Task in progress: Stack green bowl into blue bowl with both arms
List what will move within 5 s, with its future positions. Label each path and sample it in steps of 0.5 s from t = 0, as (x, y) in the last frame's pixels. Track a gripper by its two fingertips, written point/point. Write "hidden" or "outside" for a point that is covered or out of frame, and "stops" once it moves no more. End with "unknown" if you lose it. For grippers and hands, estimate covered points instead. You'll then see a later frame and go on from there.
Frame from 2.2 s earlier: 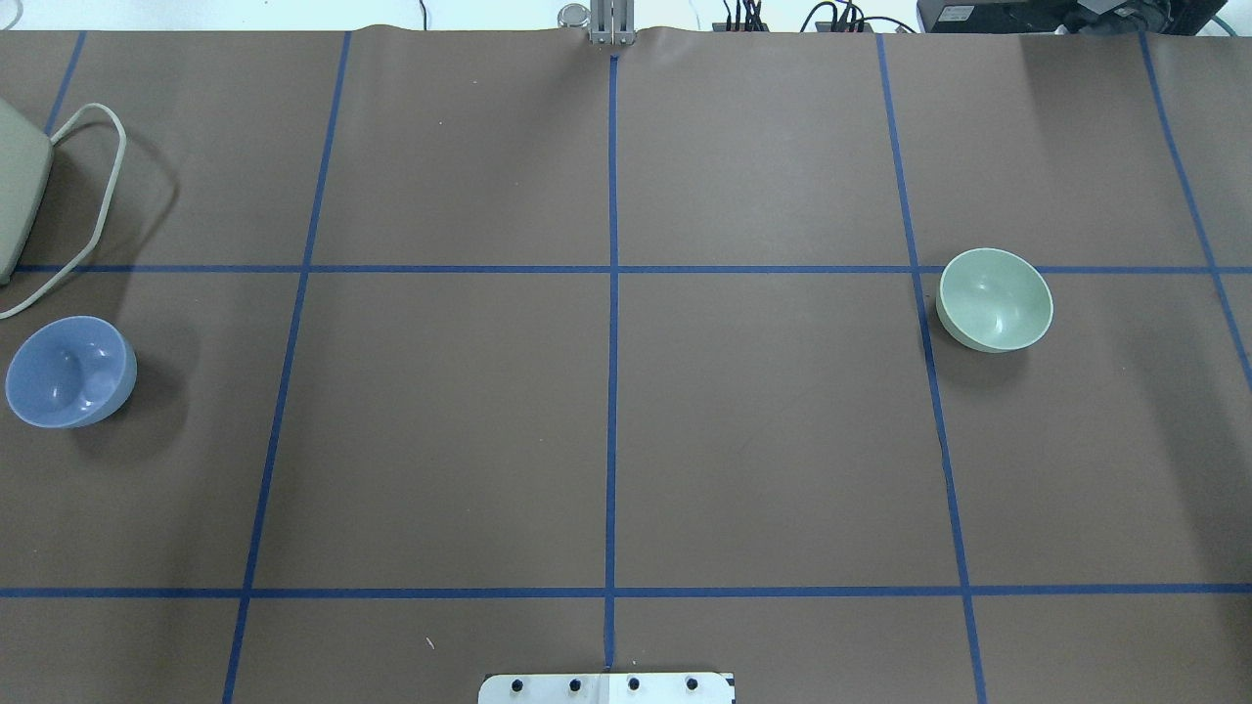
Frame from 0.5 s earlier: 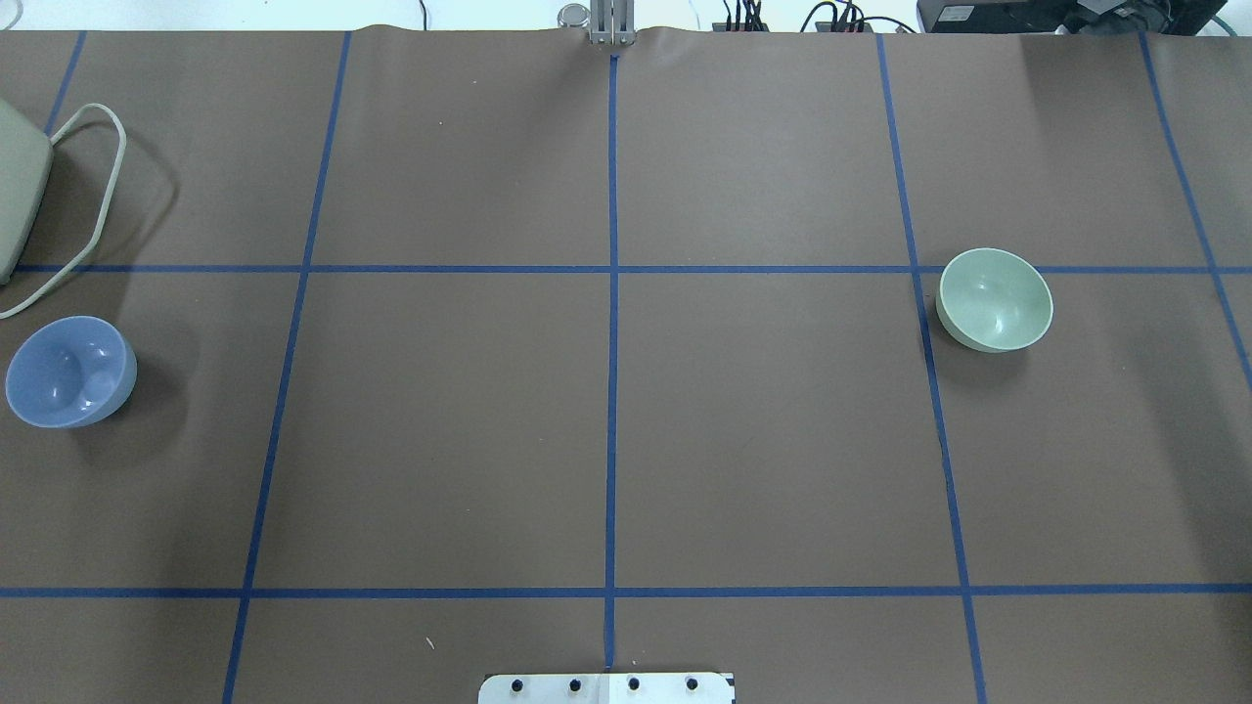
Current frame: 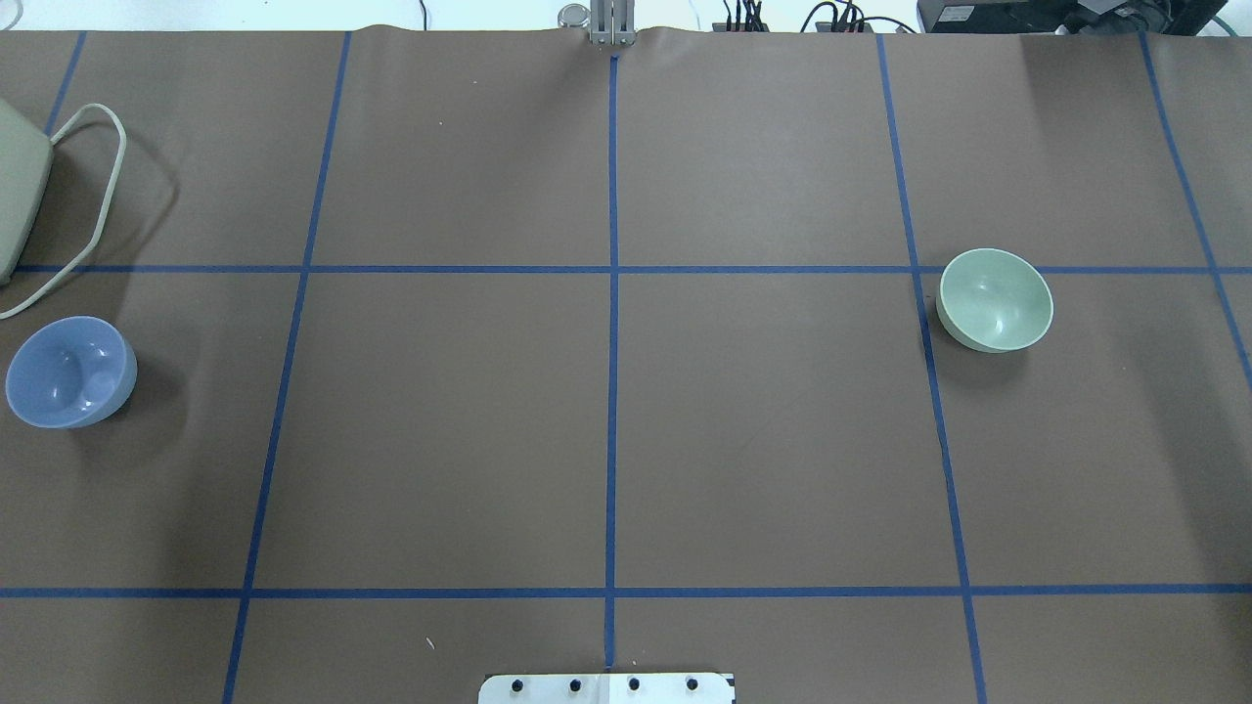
blue bowl: (70, 372) (70, 372) (70, 372) (87, 364) (106, 355) (167, 322) (369, 309) (550, 338) (614, 361) (622, 374) (620, 379)
robot's left gripper: outside outside outside/(37, 345) (17, 352)/(38, 355) (37, 351)/(40, 351) (105, 310)/(108, 310) (309, 289)/(312, 288) (516, 341)/(519, 340) (561, 365)/(564, 364) (565, 373)/(570, 373) (555, 375)/(585, 373)

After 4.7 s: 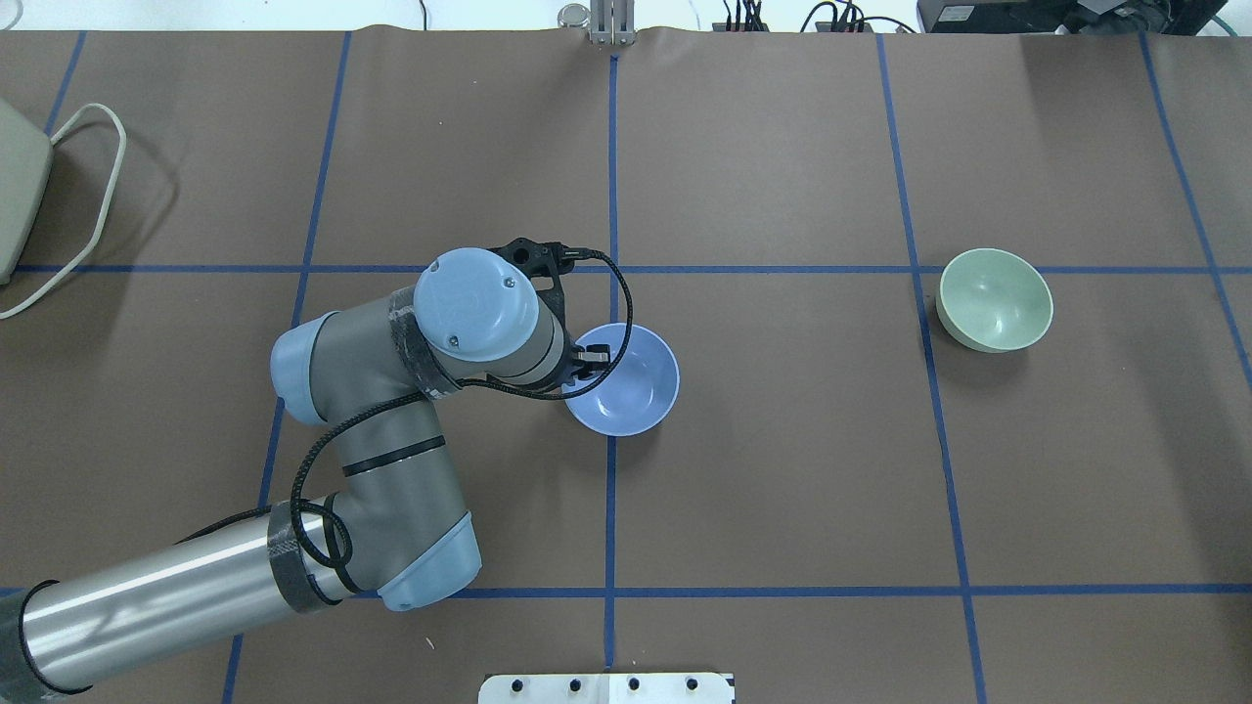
green bowl: (994, 301) (994, 301) (994, 301) (994, 301) (994, 301) (994, 301) (994, 301) (994, 301) (988, 305) (928, 246) (794, 252)
robot's left gripper: (565, 375)/(571, 374) (536, 365)/(600, 360) (384, 299)/(467, 301) (98, 223)/(183, 241) outside outside outside outside outside outside outside
robot's right gripper: outside outside outside (1222, 251)/outside (1144, 259)/(1226, 253) (1059, 280)/(1126, 275) (1031, 300)/(1083, 294) (1031, 312)/(1067, 307) (1042, 301)/(1045, 301) (976, 243)/(979, 243) (843, 258)/(846, 259)

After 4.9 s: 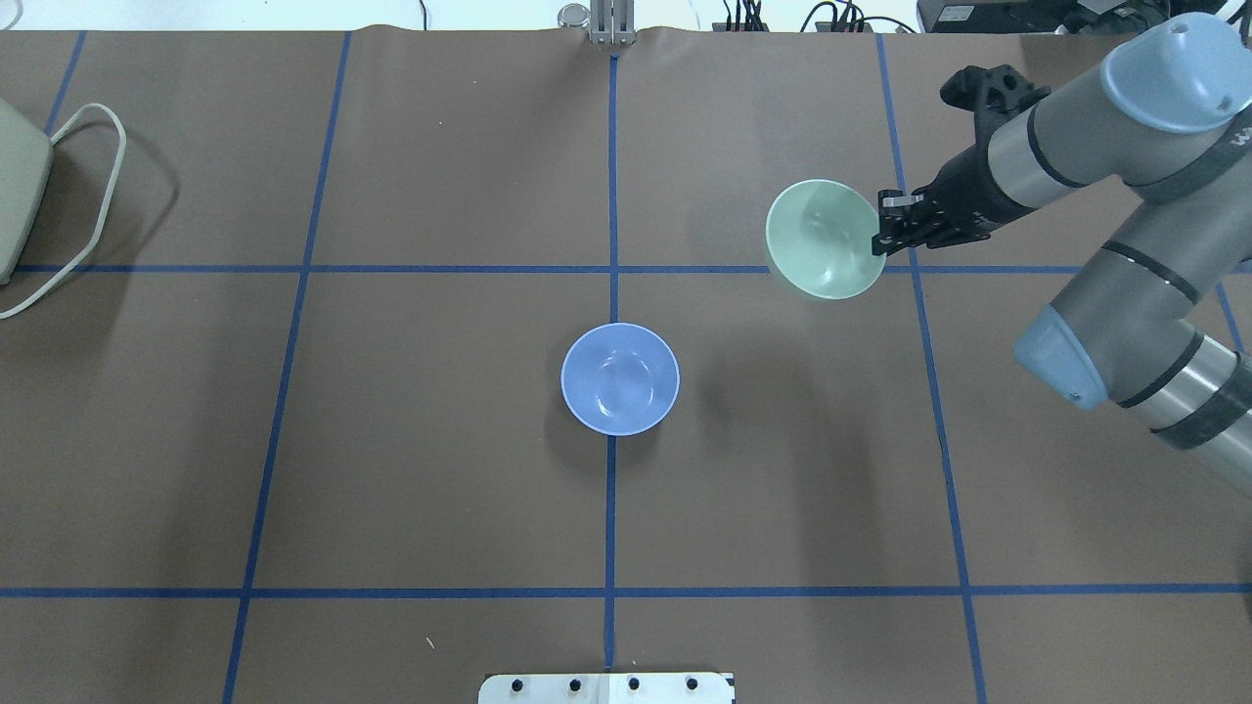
green bowl: (826, 239) (701, 289) (652, 340) (622, 375) stops
robot's right gripper: (875, 248)/(878, 248) (756, 300)/(760, 300) (684, 372)/(687, 373) (679, 383)/(682, 384) (678, 382)/(681, 383) (677, 382)/(680, 383) (678, 382)/(681, 383) (677, 382)/(680, 383) (667, 380)/(683, 382) (688, 303)/(754, 315) (855, 195)/(934, 198)

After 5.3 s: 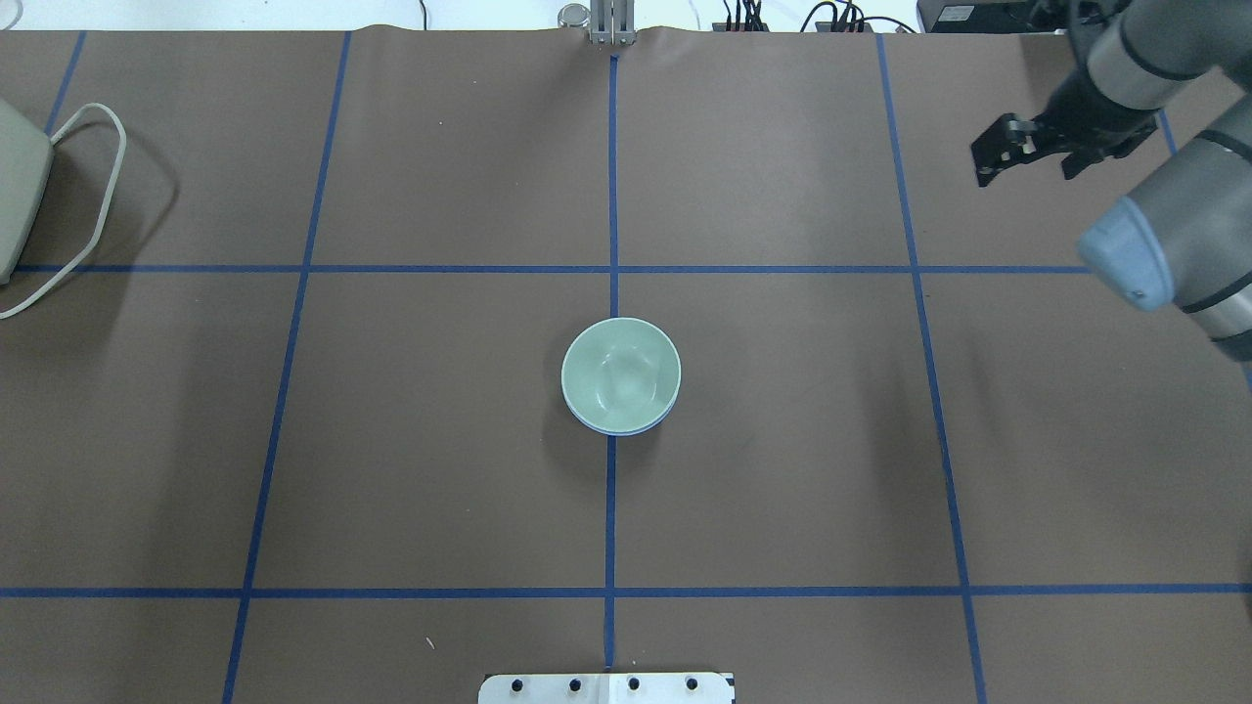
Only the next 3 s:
robot's right gripper: (980, 179)/(1059, 172) (1242, 233)/outside outside outside stops

